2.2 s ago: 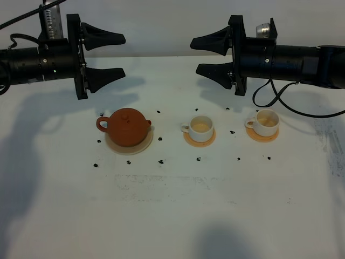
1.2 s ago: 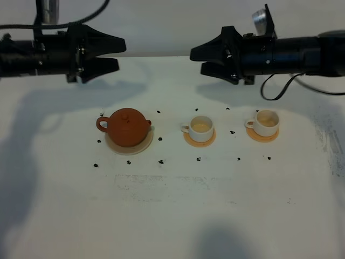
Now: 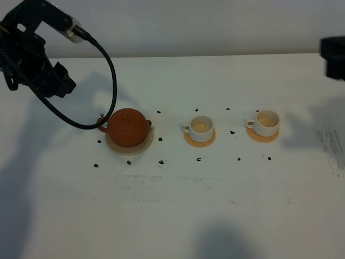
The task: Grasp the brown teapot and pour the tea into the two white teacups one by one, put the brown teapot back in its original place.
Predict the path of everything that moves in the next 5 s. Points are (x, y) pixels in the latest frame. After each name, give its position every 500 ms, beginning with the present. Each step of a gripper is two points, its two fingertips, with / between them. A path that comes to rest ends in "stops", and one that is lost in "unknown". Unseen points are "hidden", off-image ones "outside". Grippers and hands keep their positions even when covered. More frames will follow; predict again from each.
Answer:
left gripper: (74, 86)/(73, 83) (69, 101)/(68, 97) (65, 109)/(64, 105) (67, 109)/(67, 105) (75, 112)/(74, 108) (80, 114)/(79, 111) (85, 117)/(84, 113) (89, 118)/(88, 115) (92, 108)/(93, 92) (93, 112)/(96, 90) (92, 126)/(96, 105)

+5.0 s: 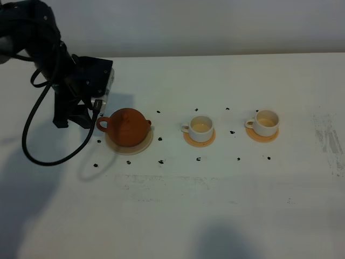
brown teapot: (126, 127) (126, 127) (126, 127) (126, 127) (127, 127) (128, 127) (133, 121) (137, 113) (141, 106) (159, 98) (170, 97)
left gripper: (92, 127)/(96, 106) (96, 128)/(99, 110) (100, 129)/(102, 114) (103, 130)/(105, 118) (105, 128)/(106, 120) (106, 126)/(107, 122) (111, 120)/(111, 116) (115, 114)/(115, 110) (120, 108)/(120, 104) (138, 97)/(138, 93) (150, 93)/(150, 90)

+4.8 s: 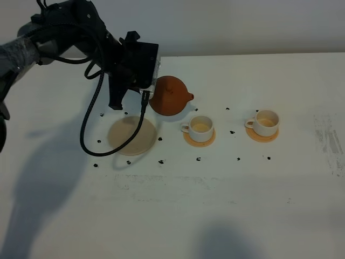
brown teapot: (168, 96) (173, 99) (177, 100) (179, 100) (180, 99) (181, 98) (183, 97) (184, 96) (184, 94) (186, 94) (186, 96)
left gripper: (147, 93)/(147, 90) (153, 93)/(154, 90) (158, 92)/(158, 89) (162, 90)/(162, 86) (164, 87)/(164, 83) (165, 85)/(166, 82) (169, 83)/(169, 80) (170, 81)/(171, 78) (171, 79)/(172, 75) (173, 79)/(174, 76) (174, 81)/(174, 77)

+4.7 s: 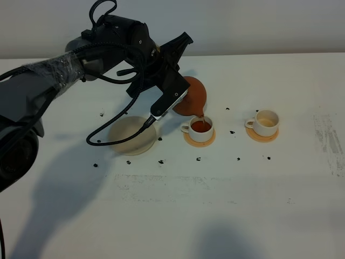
brown teapot: (188, 96) (185, 96) (187, 96) (187, 96) (188, 95) (183, 91) (180, 89) (180, 108) (176, 137) (175, 145) (178, 152)
left gripper: (175, 80)/(175, 77) (173, 81)/(174, 78) (174, 81)/(175, 78) (175, 81)/(176, 78) (173, 81)/(174, 78) (165, 80)/(165, 76) (157, 85)/(158, 81) (156, 110)/(156, 106) (151, 141)/(151, 136) (151, 150)/(152, 145) (155, 157)/(155, 152)

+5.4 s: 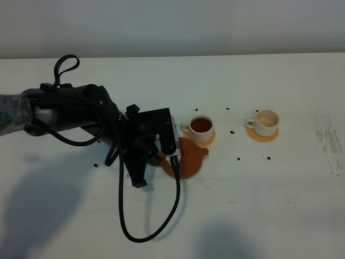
brown teapot: (181, 158) (202, 118) (218, 95) (229, 93) (238, 93) (241, 93) (243, 93) (246, 93) (249, 93) (248, 91) (249, 89)
left gripper: (159, 161)/(160, 157) (178, 120)/(179, 116) (196, 94)/(197, 91) (209, 89)/(210, 85) (219, 87)/(219, 83) (223, 85)/(223, 81) (227, 82)/(227, 79) (231, 80)/(231, 77) (234, 79)/(234, 76) (235, 77)/(235, 74) (236, 74)/(236, 71)

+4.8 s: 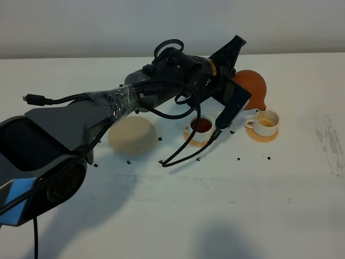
brown teapot: (249, 90) (250, 88) (251, 87) (253, 86) (254, 85) (253, 85) (254, 86) (253, 86) (252, 88) (253, 92) (252, 82)
left gripper: (236, 75)/(236, 72) (238, 73)/(238, 70) (241, 71)/(241, 68) (243, 70)/(243, 67) (244, 69)/(244, 66) (245, 69)/(245, 66) (246, 69)/(246, 66) (245, 69)/(245, 66) (245, 71)/(245, 68) (245, 75)/(245, 72) (236, 70)/(236, 67)

